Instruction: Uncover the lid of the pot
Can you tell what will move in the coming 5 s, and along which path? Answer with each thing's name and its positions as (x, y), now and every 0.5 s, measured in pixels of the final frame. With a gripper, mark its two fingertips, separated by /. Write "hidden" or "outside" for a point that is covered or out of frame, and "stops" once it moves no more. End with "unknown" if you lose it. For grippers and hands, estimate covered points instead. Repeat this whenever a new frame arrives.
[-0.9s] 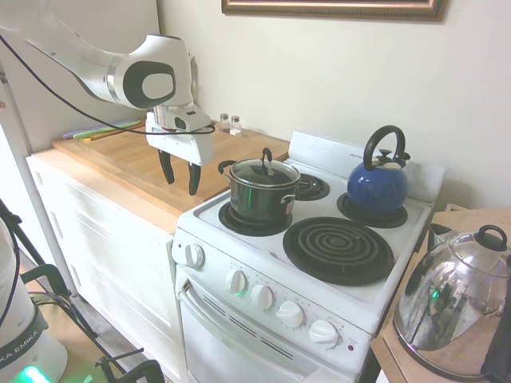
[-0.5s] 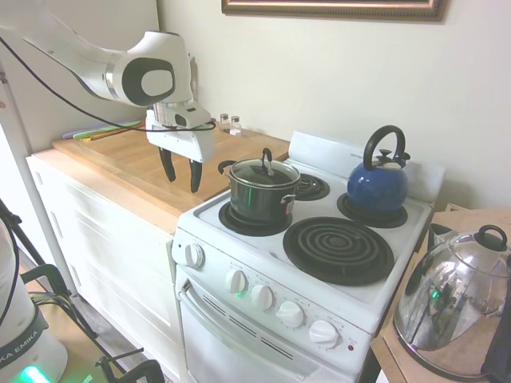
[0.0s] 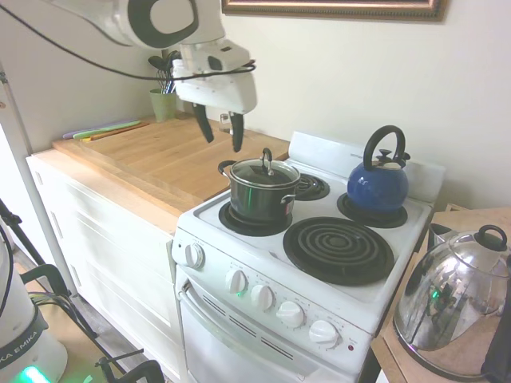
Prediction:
glass pot lid with black handle: (264, 171) (264, 171) (264, 171) (264, 171) (267, 170) (270, 170) (259, 141) (203, 134) (181, 146) (189, 150) (199, 154)
gripper: (233, 148)/(208, 139) (273, 149)/(244, 141) (284, 161)/(256, 153) (280, 162)/(259, 156) (276, 160)/(266, 157) (272, 158)/(271, 158) (258, 122)/(257, 122) (192, 118)/(192, 118) (179, 138)/(178, 138) (188, 135)/(188, 135) (196, 141)/(196, 141)

